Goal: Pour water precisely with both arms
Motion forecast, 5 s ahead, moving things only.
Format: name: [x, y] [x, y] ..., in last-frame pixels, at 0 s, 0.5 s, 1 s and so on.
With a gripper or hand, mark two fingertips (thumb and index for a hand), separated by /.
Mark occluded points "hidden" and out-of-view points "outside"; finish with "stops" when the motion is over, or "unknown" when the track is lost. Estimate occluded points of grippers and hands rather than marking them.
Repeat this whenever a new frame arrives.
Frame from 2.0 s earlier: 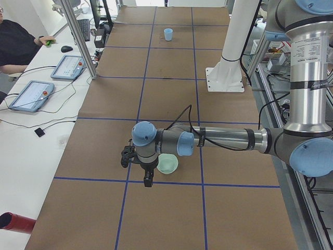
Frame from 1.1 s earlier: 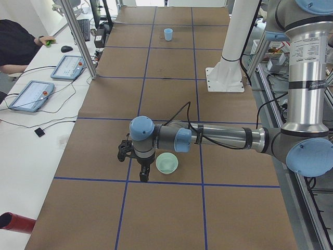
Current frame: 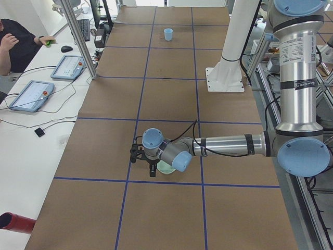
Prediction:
pale green bowl: [167, 164] [167, 164] hidden hidden hidden [168, 146] [159, 125] [148, 98] [139, 73] [143, 74] [147, 75]
hand on the left: [11, 34]/[16, 37] outside outside [2, 32]/[5, 28] outside outside outside outside outside outside outside
robot's left gripper: [153, 173]/[155, 157] [162, 179]/[163, 163] [167, 181]/[167, 165] [168, 180]/[168, 166] [169, 173]/[169, 170] [170, 160]/[170, 160] [150, 136]/[150, 136] [140, 98]/[140, 97] [146, 77]/[146, 77] [148, 77]/[148, 77] [150, 79]/[150, 79]

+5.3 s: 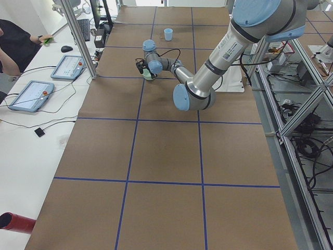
hand on the left: outside outside outside outside outside [2, 32]/[2, 26] [17, 40]/[18, 36] [32, 49]/[34, 46] [32, 47]/[34, 44] [23, 38]/[26, 36] [15, 29]/[18, 28]
hand on the right: [45, 43]/[53, 38] [45, 43]/[53, 38] [45, 43]/[53, 38] [45, 43]/[53, 38] [45, 44]/[54, 39] [46, 44]/[55, 40] [46, 44]/[55, 40] [46, 44]/[56, 40] [39, 40]/[46, 36] [28, 34]/[31, 30] [17, 28]/[15, 24]
robot's left gripper: [153, 78]/[153, 78] [152, 79]/[148, 72] [137, 79]/[132, 69] [137, 87]/[132, 76] [137, 89]/[132, 78] [137, 90]/[132, 79] [138, 89]/[134, 79] [139, 91]/[134, 81] stops
robot's right gripper: [163, 4]/outside [163, 4]/outside [163, 5]/[163, 1] [167, 9]/[168, 5] [174, 13]/[176, 10] [176, 14]/[178, 10] [178, 21]/[180, 16] [181, 29]/[184, 23] [178, 30]/[180, 24] [176, 33]/[178, 27] [176, 34]/[178, 28]

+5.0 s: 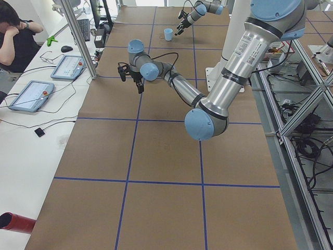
robot's right gripper: [176, 34]/[178, 28] [176, 35]/[178, 29] [175, 37]/[176, 30] [173, 37]/[175, 30] [173, 37]/[174, 31] [172, 39]/[174, 32] [172, 38]/[174, 31] [170, 37]/[172, 31] stops

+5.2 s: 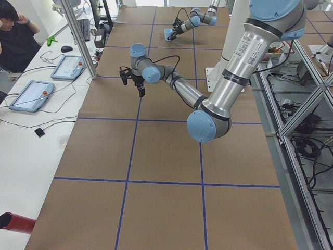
light blue cup: [168, 34] [168, 35] [167, 34] [165, 32] [164, 32] [164, 38] [163, 44] [162, 49] [161, 53] [158, 57] [157, 58]
hand on the left: outside [8, 17]/[5, 12] [19, 29]/[18, 26] [31, 43]/[33, 41] [39, 52]/[43, 51] [29, 41]/[33, 42] [19, 31]/[23, 32] [11, 22]/[14, 24] outside outside outside
hand on the right: [16, 22]/[14, 18] [21, 19]/[18, 15] [27, 28]/[26, 24] [34, 37]/[35, 35] [38, 43]/[40, 43] [32, 37]/[33, 36] [27, 31]/[26, 29] [21, 24]/[19, 21] [12, 12]/[10, 8] [17, 12]/[15, 8] [17, 14]/[16, 11]
robot's left gripper: [141, 97]/[137, 86] [141, 97]/[137, 86] [141, 96]/[137, 85] [141, 96]/[137, 85] [141, 95]/[137, 84] [142, 94]/[138, 83] [143, 94]/[140, 82] [145, 103]/[145, 91] stops
robot's right gripper: [168, 39]/[170, 32] [167, 40]/[169, 33] [166, 39]/[168, 33] [165, 38]/[167, 33] [163, 35]/[164, 30] [162, 37]/[162, 33] [162, 45]/[159, 41] [165, 55]/[160, 50] [164, 60]/[159, 55] [163, 64]/[158, 60] [162, 63]/[158, 59]

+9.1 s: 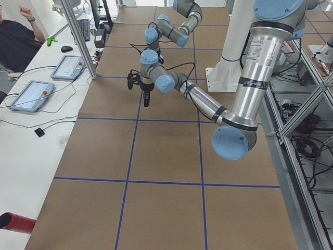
light blue cup: hidden hidden hidden [150, 30] [155, 21] [159, 12] [161, 17] [164, 22] [165, 25] stops
robot's right gripper: [161, 64]/[156, 58] [159, 58]/[153, 53] [154, 47]/[150, 43] [152, 36]/[150, 32] [151, 26]/[153, 21] [158, 18]/[160, 13] [161, 22]/[163, 18] [163, 27]/[165, 23] [163, 29]/[165, 25] stops

